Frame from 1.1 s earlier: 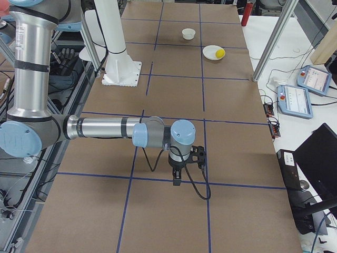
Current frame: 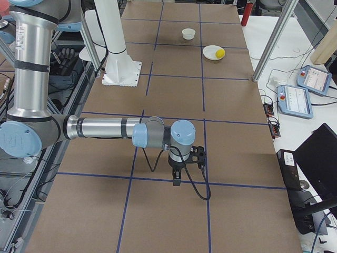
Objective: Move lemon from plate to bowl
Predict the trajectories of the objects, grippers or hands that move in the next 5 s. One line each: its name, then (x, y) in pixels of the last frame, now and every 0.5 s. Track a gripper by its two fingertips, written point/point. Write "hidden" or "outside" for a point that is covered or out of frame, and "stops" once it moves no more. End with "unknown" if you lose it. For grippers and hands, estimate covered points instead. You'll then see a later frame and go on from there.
yellow lemon: (220, 53) (220, 53) (220, 53) (220, 53) (220, 54) (220, 54) (219, 54) (219, 54) (218, 51) (217, 46) (215, 40)
right gripper: outside outside (219, 15)/(222, 20) (218, 22)/(222, 27) (217, 34)/(223, 38) (216, 45)/(224, 50) (215, 50)/(224, 55) (215, 51)/(223, 56) (215, 49)/(222, 54) (214, 44)/(221, 49) (213, 38)/(218, 43)

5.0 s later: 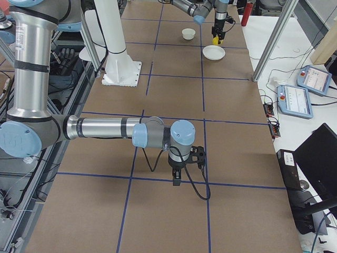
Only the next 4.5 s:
yellow lemon: (216, 41) (202, 26) (190, 14) (190, 22) (190, 28) (190, 29) (189, 32) stops
right gripper: (214, 39)/(219, 44) (200, 25)/(203, 30) (189, 14)/(188, 18) (189, 21)/(188, 25) (188, 27)/(188, 31) (188, 28)/(188, 33) (189, 24)/(189, 29) (190, 20)/(190, 24) outside outside

